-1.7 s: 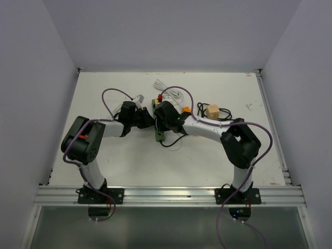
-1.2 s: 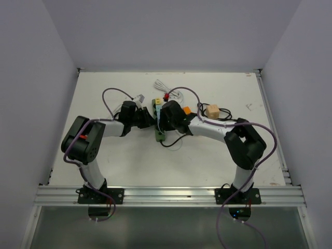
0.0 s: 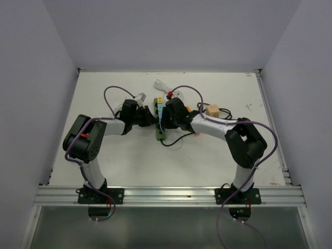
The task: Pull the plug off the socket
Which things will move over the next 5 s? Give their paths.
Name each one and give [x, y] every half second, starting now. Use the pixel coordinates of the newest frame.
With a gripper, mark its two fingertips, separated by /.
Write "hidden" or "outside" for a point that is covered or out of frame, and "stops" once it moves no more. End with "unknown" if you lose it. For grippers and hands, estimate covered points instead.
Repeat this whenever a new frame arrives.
dark teal plug: hidden hidden [162, 120] hidden hidden hidden [171, 127] [171, 121] stops
robot's left gripper: [155, 123]/[157, 123] [155, 123]/[157, 123] [155, 122]/[157, 122] [155, 122]/[157, 122] [155, 122]/[157, 122] [156, 122]/[157, 122] [156, 122]/[157, 121] [154, 122]/[155, 122] [151, 129]/[151, 129] [144, 126]/[153, 127] [142, 127]/[155, 129]
robot's right gripper: [160, 126]/[164, 126] [159, 126]/[163, 126] [159, 125]/[164, 125] [158, 126]/[163, 124] [160, 125]/[164, 125] [153, 125]/[158, 124] [167, 124]/[172, 123] [173, 126]/[180, 126] [167, 110]/[177, 109] [156, 114]/[166, 113] [159, 116]/[164, 115]

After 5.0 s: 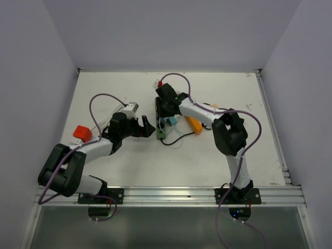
green power strip: [160, 118] [157, 120] [153, 122] [150, 121] [148, 117] [147, 116] stops
dark teal plug: [172, 121] hidden hidden hidden hidden hidden hidden hidden hidden [162, 119] [162, 119]
light blue plug: hidden hidden [156, 118] [155, 117] [153, 117] [153, 117] [154, 117] [155, 116] [158, 118] [164, 122] [165, 125]
orange power strip: [192, 121] [191, 122] [189, 122] [187, 123] [184, 123] [182, 123] stops
robot's left gripper: [142, 127]/[155, 128] [145, 126]/[157, 129] [149, 130]/[160, 132] [152, 132]/[161, 134] [153, 132]/[158, 133] [151, 131]/[155, 132] [149, 131]/[154, 131] [154, 132]/[157, 133] [147, 131]/[151, 131] stops
robot's right gripper: [159, 116]/[164, 116] [159, 121]/[163, 121] [154, 118]/[158, 118] [153, 118]/[157, 118] [150, 117]/[154, 118] [151, 119]/[155, 119] [150, 119]/[155, 119] [156, 119]/[160, 119] [150, 116]/[155, 116] [165, 120]/[169, 120] [163, 124]/[171, 124]

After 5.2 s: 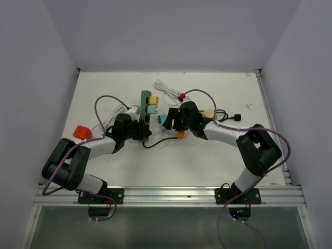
light teal plug: [152, 109] [154, 110] [157, 110] [158, 109] [158, 110] [159, 113] [163, 114] hidden [167, 122] [168, 121] [170, 121]
yellow plug: [153, 100] [156, 101] [158, 102] [160, 101] [159, 102] [156, 103] [152, 102] [152, 102] [154, 102] [160, 104] [161, 103]
robot's right gripper: [163, 124]/[173, 125] [156, 113]/[168, 112] [153, 112]/[162, 111] [154, 111]/[158, 111] [155, 110]/[160, 111] [155, 113]/[159, 114] [161, 116]/[165, 116] [165, 122]/[170, 122] [163, 117]/[175, 118] [156, 103]/[166, 105] [158, 105]/[161, 106]

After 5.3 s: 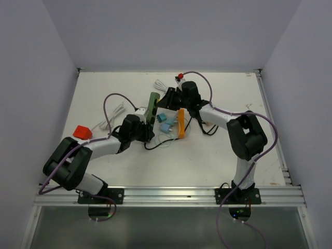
green power strip: [151, 117] [154, 115] [153, 118] [149, 118] [146, 117] [146, 117] [149, 114] [152, 101] [150, 99] [147, 102] [146, 103]
yellow plug: [161, 103] [163, 101] [163, 103] [165, 103] [168, 103] [177, 100] [175, 104] stops
robot's left gripper: [149, 133]/[154, 134] [150, 131]/[156, 132] [154, 135]/[158, 135] [151, 135]/[155, 135] [147, 133]/[152, 133] [148, 133]/[152, 133] [148, 131]/[153, 131] [155, 115]/[159, 114] [149, 113]/[154, 112] [146, 112]/[155, 110] [134, 105]/[149, 103]
robot's right gripper: [157, 105]/[161, 105] [160, 103]/[164, 104] [160, 104]/[164, 105] [161, 105]/[165, 106] [164, 104]/[168, 105] [174, 100]/[179, 101] [173, 99]/[183, 101] [178, 102]/[188, 104] [179, 107]/[189, 108] [179, 108]/[189, 110] [179, 111]/[188, 112]

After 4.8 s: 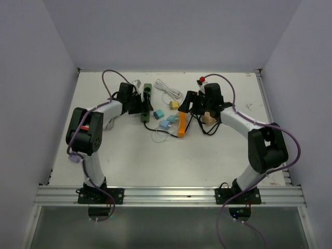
robot's left gripper: [141, 111]/[153, 109] [121, 97]/[138, 96] [91, 116]/[111, 117] [74, 121]/[94, 121] [75, 124]/[94, 125] [75, 131]/[94, 133] [75, 128]/[93, 131] [79, 126]/[95, 129] [91, 125]/[91, 125] [100, 122]/[113, 126] [110, 118]/[111, 119]
robot's right gripper: [179, 109]/[189, 110] [177, 113]/[187, 113] [177, 119]/[186, 118] [178, 121]/[187, 119] [180, 120]/[188, 118] [180, 119]/[189, 118] [181, 120]/[190, 118] stops

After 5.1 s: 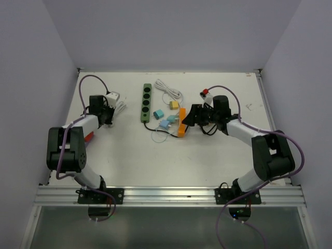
purple power strip: [84, 144] [114, 122] [116, 120] [116, 120] [117, 121] [117, 121] [117, 121] [120, 124] [126, 127] stops
red cube adapter: [86, 133] [119, 112] [122, 109] [122, 109] [123, 109] [123, 109] [123, 109] [126, 112] [131, 115] stops
white plug: hidden [112, 118] [115, 115] [115, 115] [116, 116] hidden hidden hidden hidden hidden [105, 105]
bundled white power cord: [115, 114] [146, 94] [153, 97] [153, 97] [153, 97] [153, 97] [153, 97] [153, 97] [156, 100] stops
robot's left gripper: [111, 118]/[112, 118] [140, 99]/[140, 100] [139, 88]/[153, 95] [103, 82]/[121, 83] [102, 109]/[118, 112] [109, 115]/[124, 119] [112, 113]/[125, 117] [114, 115]/[124, 118] [124, 121]/[133, 124] [117, 113]/[128, 116] [100, 103]/[111, 104]
robot's right gripper: [182, 122]/[191, 121] [182, 122]/[191, 121] [183, 122]/[192, 121] [169, 119]/[179, 116] [170, 120]/[179, 117] [171, 122]/[180, 119] [171, 123]/[180, 120] stops

